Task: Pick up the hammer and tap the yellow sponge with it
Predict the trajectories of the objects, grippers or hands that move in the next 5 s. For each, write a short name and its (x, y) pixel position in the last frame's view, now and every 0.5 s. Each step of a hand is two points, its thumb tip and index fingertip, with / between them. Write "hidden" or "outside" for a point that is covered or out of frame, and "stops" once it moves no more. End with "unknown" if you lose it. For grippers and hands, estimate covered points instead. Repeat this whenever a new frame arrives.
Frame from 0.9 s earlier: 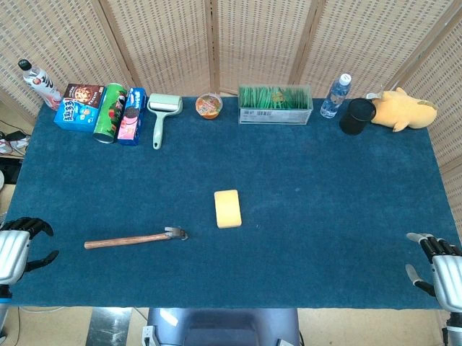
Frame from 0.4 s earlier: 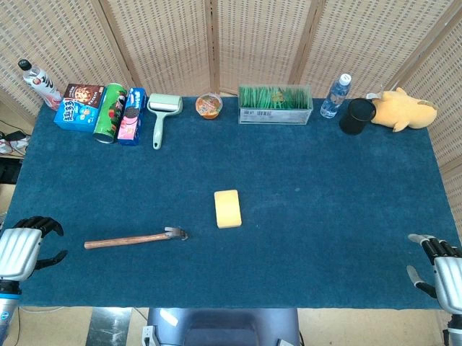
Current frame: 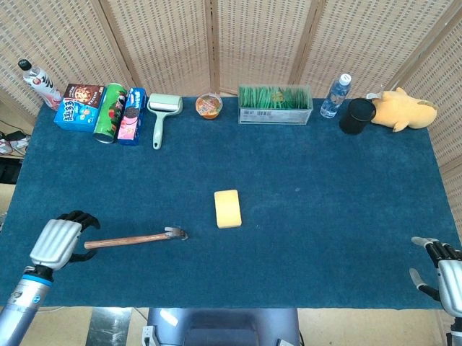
claw hammer with wooden handle: (137, 239) (137, 239) (137, 239) (135, 239) (134, 219) (150, 199) (170, 194) (179, 193) (179, 201) (182, 200) (176, 195)
left robot hand: (96, 251)/(99, 228) (149, 249)/(157, 225) (155, 246)/(163, 226) (157, 242)/(164, 225) (155, 219)/(159, 203) (173, 203)/(181, 189) (196, 201)/(208, 190) (205, 200)/(217, 188) (205, 207)/(214, 194) (206, 206)/(214, 194) (201, 200)/(206, 189)
right robot hand: (411, 270)/(412, 239) (415, 272)/(417, 241) (420, 273)/(422, 244) (423, 276)/(427, 246) (422, 277)/(426, 247) (424, 278)/(429, 248) (429, 280)/(435, 250) (431, 281)/(438, 251) stops

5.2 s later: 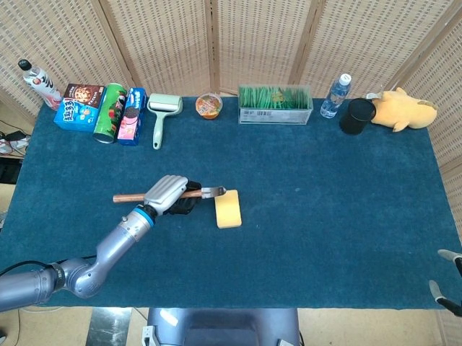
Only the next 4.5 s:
claw hammer with wooden handle: (171, 195) (170, 200) (176, 206) (184, 206) (175, 203) (140, 208) (126, 212) (131, 217) stops
left robot hand: (197, 200)/(201, 188) (196, 205)/(201, 194) (202, 213)/(208, 202) (210, 213)/(215, 201) (202, 207)/(207, 195) (168, 212)/(173, 200) (154, 219)/(159, 200) (154, 218)/(159, 180) (119, 223)/(120, 184) (75, 240)/(71, 206)
right robot hand: (431, 281)/(438, 252) (430, 281)/(438, 251) (433, 283)/(442, 253) (437, 284)/(446, 255) (434, 283)/(443, 252) (424, 277)/(432, 246) (420, 274)/(426, 242) (418, 271)/(425, 239) (406, 260)/(410, 229) (387, 249)/(388, 218)

